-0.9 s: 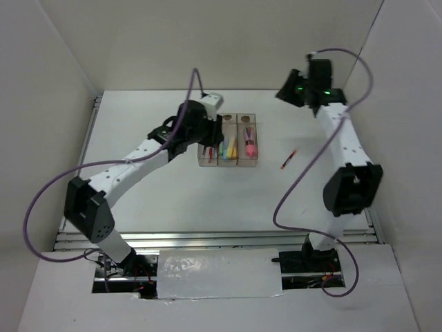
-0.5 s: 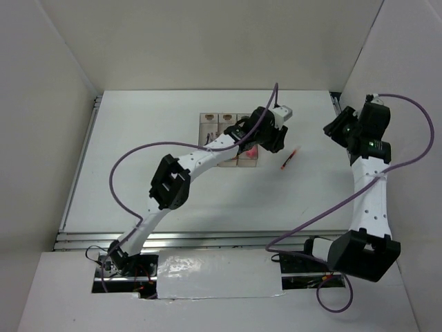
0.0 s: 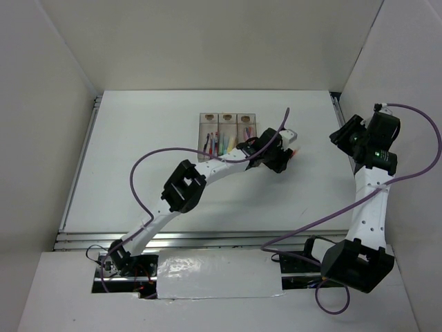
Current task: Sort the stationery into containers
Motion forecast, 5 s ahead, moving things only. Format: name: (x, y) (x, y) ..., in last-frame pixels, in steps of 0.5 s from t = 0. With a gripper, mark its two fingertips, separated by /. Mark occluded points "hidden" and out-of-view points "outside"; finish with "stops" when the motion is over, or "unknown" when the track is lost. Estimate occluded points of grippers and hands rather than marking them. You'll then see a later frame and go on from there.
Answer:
orange pen: (289, 158) (290, 158) (292, 159) (293, 152) (286, 150) (259, 168) hidden hidden hidden (218, 130) (209, 138)
robot's left gripper: (276, 161)/(285, 168) (280, 164)/(287, 169) (281, 168)/(282, 169) (270, 171)/(271, 172) (278, 149)/(280, 150) (243, 171)/(244, 172) (229, 179)/(229, 179) (226, 184)/(227, 184) (221, 179)/(223, 181) (151, 122)/(170, 122) (122, 134)/(142, 129)
robot's right gripper: (332, 135)/(339, 140) (333, 136)/(339, 140) (331, 137)/(337, 141) (329, 138)/(334, 140) (314, 131)/(329, 124) (268, 163)/(271, 143) (250, 185)/(247, 170) (247, 182)/(246, 177) (243, 178)/(243, 177) (226, 151)/(227, 150) (209, 133)/(211, 133)

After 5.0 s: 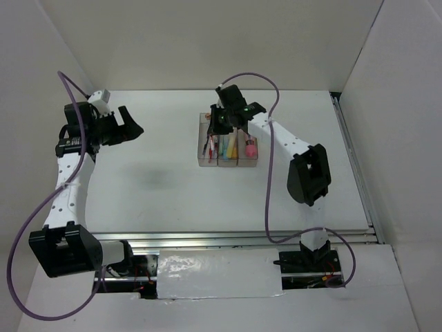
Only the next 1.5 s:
robot's left gripper: (123, 134)/(143, 129) (123, 138)/(142, 133) (120, 142)/(141, 138) (128, 152)/(150, 152)
robot's right gripper: (210, 133)/(211, 133) (211, 132)/(213, 133) (209, 129)/(224, 132) (277, 144)/(296, 143)

